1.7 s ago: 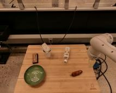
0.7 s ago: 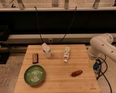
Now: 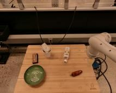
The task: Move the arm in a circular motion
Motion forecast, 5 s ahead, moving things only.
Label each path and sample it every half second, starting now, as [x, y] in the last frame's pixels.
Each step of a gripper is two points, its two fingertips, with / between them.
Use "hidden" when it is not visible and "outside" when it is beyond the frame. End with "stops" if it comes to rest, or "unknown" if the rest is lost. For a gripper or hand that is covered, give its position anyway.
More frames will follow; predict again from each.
robot's right gripper: [88, 66]/[85, 53] [85, 64]/[82, 52] [83, 63]/[79, 51] [80, 63]/[76, 51] [79, 64]/[75, 52] [78, 64]/[74, 52] stops

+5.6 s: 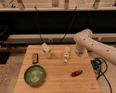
robot's right gripper: [77, 65]/[75, 53] [78, 65]/[75, 53] [79, 65]/[76, 54] [80, 65]/[77, 54] [80, 65]/[77, 53] [80, 65]/[77, 53] [81, 64]/[77, 53] [80, 64]/[76, 53] stops

